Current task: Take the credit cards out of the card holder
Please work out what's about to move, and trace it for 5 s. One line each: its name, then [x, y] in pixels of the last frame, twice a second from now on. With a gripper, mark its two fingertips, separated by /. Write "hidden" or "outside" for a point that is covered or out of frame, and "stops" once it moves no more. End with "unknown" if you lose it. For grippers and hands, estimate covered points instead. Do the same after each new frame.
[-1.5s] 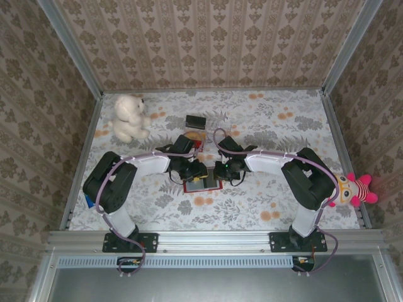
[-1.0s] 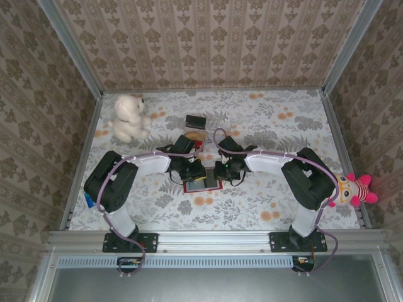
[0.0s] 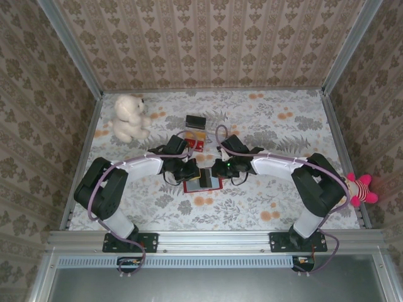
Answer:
black credit card: [205, 178] [201, 178] [197, 178] [188, 163] [182, 141] [185, 125] [186, 124] [192, 120] stops
robot's left gripper: [198, 177]/[198, 177] [197, 178]/[200, 177] [198, 177]/[199, 177] [178, 163]/[179, 163] [177, 139]/[178, 138] [181, 128]/[181, 127] [182, 127]/[183, 125] [167, 138]/[176, 124] [152, 146]/[163, 131] [151, 147]/[163, 133] [155, 149]/[166, 135]
robot's right gripper: [213, 174]/[214, 175] [210, 180]/[211, 181] [210, 180]/[211, 180] [203, 165]/[210, 167] [191, 140]/[198, 146] [188, 126]/[189, 130] [191, 126]/[191, 126] [197, 123]/[197, 123] [201, 120]/[201, 120] [197, 117]/[197, 116] [198, 116]/[198, 116]

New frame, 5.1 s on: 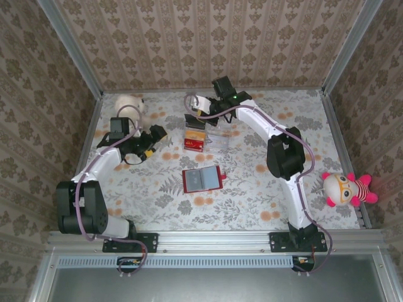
robot's left gripper: [155, 150]/[166, 135] [158, 152]/[170, 138] [164, 155]/[177, 142] [174, 169]/[188, 160] [186, 181]/[195, 176] [187, 179]/[195, 175] [187, 178]/[195, 174] [187, 178]/[195, 174] [191, 176]/[198, 173] [186, 177]/[194, 174] [188, 179]/[196, 175]
robot's right gripper: [198, 117]/[198, 117] [199, 119]/[200, 116] [202, 110]/[206, 103] [224, 135]/[234, 133] [215, 168]/[222, 168] [210, 173]/[216, 173] [211, 178]/[217, 178] stops

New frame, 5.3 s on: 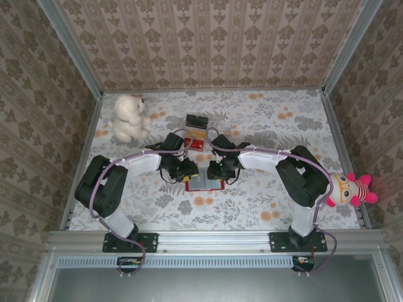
robot's left gripper: [191, 178]/[197, 175] [193, 174]/[198, 171] [195, 174]/[200, 171] [191, 178]/[199, 173] [191, 178]/[199, 174] [191, 178]/[199, 174] [193, 177]/[199, 174] [196, 178]/[203, 175] [204, 174]/[211, 171] [217, 176]/[224, 174] [213, 173]/[219, 170]
robot's right gripper: [211, 178]/[215, 178] [211, 177]/[216, 178] [210, 173]/[216, 174] [211, 176]/[216, 177] [211, 178]/[216, 179] [211, 178]/[216, 179] [211, 178]/[216, 179] [211, 177]/[216, 178] [217, 167]/[221, 169] [230, 165]/[235, 167] [230, 165]/[234, 167]

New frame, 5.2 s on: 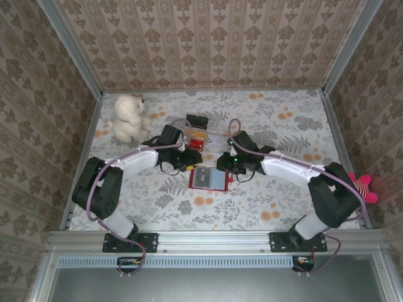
black VIP credit card: [202, 177] [202, 177] [202, 177] [202, 177] [202, 177] [202, 177] [202, 177] [203, 177] [204, 176] [206, 176] [212, 177]
robot's left gripper: [196, 166]/[202, 163] [192, 177]/[200, 174] [193, 178]/[200, 175] [195, 177]/[200, 175] [194, 178]/[200, 175] [195, 178]/[200, 176] [194, 178]/[200, 176] [194, 178]/[200, 176] [196, 177]/[199, 176] [202, 172]/[206, 171] [208, 173]/[212, 172]
robot's right gripper: [218, 167]/[223, 168] [211, 175]/[218, 176] [211, 177]/[218, 178] [211, 177]/[218, 178] [211, 177]/[218, 178] [212, 177]/[217, 178] [212, 177]/[217, 178] [212, 177]/[217, 178] [212, 177]/[217, 178] [213, 173]/[218, 174] [218, 168]/[224, 170]

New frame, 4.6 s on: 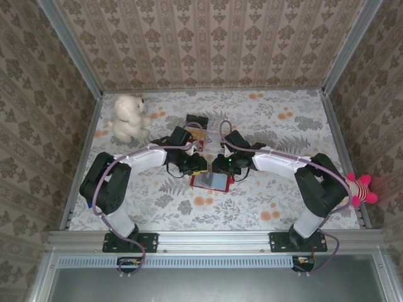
black VIP credit card: [207, 176] [214, 177] [220, 179] [220, 179] [220, 179] [219, 178] [217, 177] [217, 177] [216, 177] [213, 176] [206, 175]
robot's left gripper: [203, 172]/[207, 170] [210, 174]/[214, 172] [212, 175]/[220, 172] [207, 174]/[212, 172] [210, 179]/[213, 178] [212, 177]/[215, 177] [208, 176]/[211, 175] [209, 177]/[212, 176] [208, 177]/[210, 176] [208, 176]/[208, 176] [202, 174]/[202, 174]
robot's right gripper: [214, 170]/[219, 171] [219, 168]/[225, 170] [224, 165]/[231, 168] [220, 171]/[223, 173] [223, 176]/[226, 178] [221, 176]/[224, 177] stops

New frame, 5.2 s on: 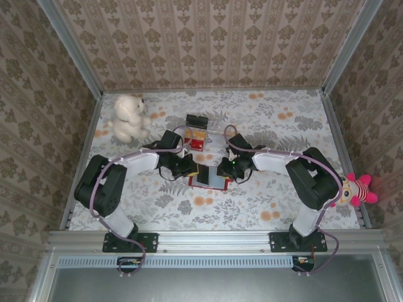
black VIP credit card: [203, 174] [190, 168] [195, 150] [194, 141] [193, 132] [194, 131] [193, 122] [195, 117] [197, 119] stops
robot's left gripper: [197, 172]/[197, 172] [186, 166]/[186, 166] [187, 150]/[187, 150] [188, 137]/[188, 137] [186, 133]/[186, 133] [164, 144]/[176, 132] [153, 154]/[168, 143] [152, 154]/[168, 144] [153, 155]/[169, 145] [154, 155]/[170, 145] [164, 157]/[180, 149]
robot's right gripper: [219, 175]/[222, 176] [209, 156]/[217, 159] [204, 137]/[211, 143] [200, 133]/[203, 140] [199, 136]/[199, 136] [202, 132]/[202, 132] [201, 123]/[201, 123] [201, 115]/[201, 115] [204, 119]/[204, 118] [202, 119]/[204, 114] [210, 117]/[220, 111]

